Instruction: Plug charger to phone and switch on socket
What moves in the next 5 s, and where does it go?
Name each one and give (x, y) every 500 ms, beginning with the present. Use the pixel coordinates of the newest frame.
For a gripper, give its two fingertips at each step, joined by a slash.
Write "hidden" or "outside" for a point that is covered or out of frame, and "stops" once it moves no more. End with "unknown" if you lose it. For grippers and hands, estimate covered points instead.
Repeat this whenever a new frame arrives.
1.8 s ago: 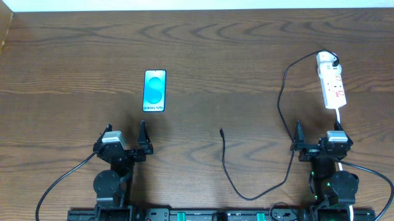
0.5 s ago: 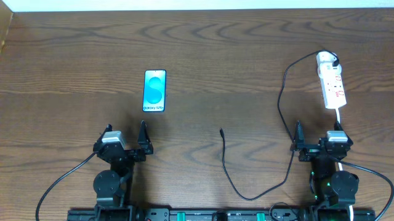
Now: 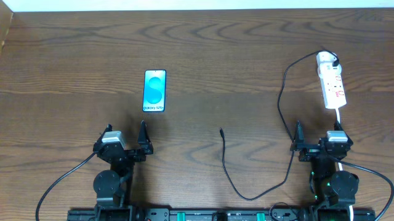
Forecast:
left gripper: (110, 124)/(143, 120) (110, 124)/(143, 120) (110, 124)/(143, 120) (110, 124)/(143, 120) (110, 124)/(143, 120) (107, 121)/(143, 118) (103, 111)/(142, 110) (104, 81)/(145, 81) (113, 68)/(152, 68) (123, 74)/(160, 74) (124, 71)/(160, 71)

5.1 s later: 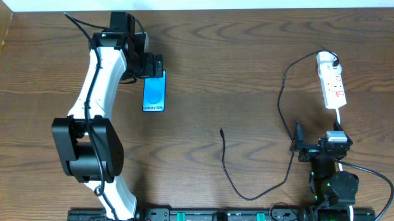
left gripper: (124, 70)/(160, 70) (134, 80)/(167, 80) (137, 83)/(169, 83) (138, 85)/(170, 85) (138, 86)/(170, 86) (138, 87)/(170, 87) (138, 89)/(170, 89) stops

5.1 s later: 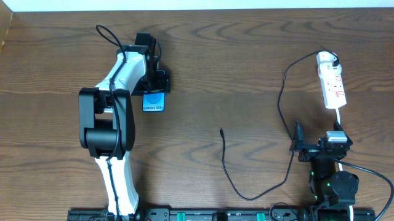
blue-screen smartphone: (155, 90) (153, 90) (153, 90) (153, 90) (153, 90) (154, 87) (160, 74) (187, 71) (200, 69) (202, 67) (203, 66)
left gripper: (140, 90)/(168, 90) (141, 90)/(166, 90) (141, 90)/(165, 90) (142, 90)/(165, 90) (142, 90)/(165, 90) (142, 86)/(165, 86) (149, 76)/(171, 73) (181, 82)/(194, 61) (199, 83)/(203, 54) (202, 82)/(204, 51) (203, 82)/(204, 51)

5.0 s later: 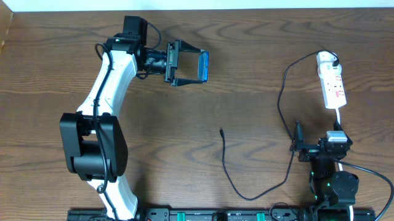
blue-screen smartphone: (203, 66) (203, 66) (199, 69) (185, 73) (176, 74) (177, 76) (192, 80) (205, 87) (209, 86) stops
left gripper: (203, 82)/(204, 51) (203, 82)/(204, 51) (199, 83)/(201, 54) (186, 86)/(188, 59) (177, 87)/(179, 61) (177, 89)/(179, 63) (190, 93)/(195, 68) (202, 99)/(209, 74) (206, 99)/(214, 73) stops
right gripper: (298, 120)/(337, 121) (298, 120)/(337, 121) (300, 117)/(339, 117) (295, 95)/(330, 97) (275, 58)/(295, 62) (249, 63)/(254, 67) (217, 81)/(219, 83) (211, 89)/(214, 91) (213, 87)/(215, 90) (209, 89)/(213, 91) (213, 89)/(214, 90)

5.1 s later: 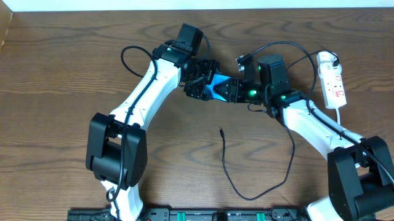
blue-screen smartphone: (211, 87) (213, 88) (224, 84) (238, 69) (241, 50) (237, 46) (233, 48) (232, 50) (219, 47) (190, 42) (183, 49)
left gripper: (207, 99)/(215, 73) (208, 98)/(216, 72) (208, 96)/(216, 66) (211, 87)/(219, 53) (214, 66)/(224, 33) (214, 58)/(224, 26) (211, 55)/(221, 30) (210, 54)/(218, 35) (198, 48)/(206, 33) (174, 37)/(182, 28) (174, 39)/(180, 32)
right gripper: (214, 88)/(215, 90) (216, 89)/(216, 91) (226, 85)/(226, 87) (242, 69)/(242, 72) (247, 51)/(246, 55) (239, 45)/(239, 50) (234, 47)/(233, 52) (233, 45)/(231, 56) (236, 41)/(234, 61) (236, 47)/(238, 67) (225, 80)/(235, 90)

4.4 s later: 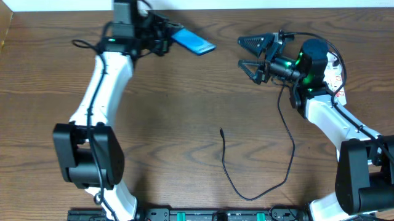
blue-screen smartphone: (191, 41) (184, 48) (177, 55) (173, 59) (173, 60) (173, 61) (173, 61) (173, 60) (173, 55) (173, 37) (172, 26)
black charging cable: (294, 146) (294, 146) (294, 146) (294, 146) (294, 146) (294, 146) (294, 147) (293, 148) (291, 151) (274, 147) (262, 142)
left gripper: (174, 37)/(183, 27) (174, 39)/(181, 31) (173, 41)/(179, 36) (173, 43)/(177, 38) (173, 43)/(177, 39) (173, 44)/(177, 40) (173, 44)/(177, 40) (173, 43)/(177, 39) (172, 38)/(177, 34) (170, 17)/(174, 12) (168, 5)/(172, 1)
right gripper: (238, 41)/(239, 63) (227, 73)/(236, 86) (216, 106)/(233, 109) (211, 127)/(231, 125) (214, 132)/(229, 130) (217, 136)/(227, 135) (219, 135)/(225, 135) (218, 132)/(222, 132) (214, 125)/(217, 125) (196, 96)/(197, 98) (192, 80)/(193, 83)

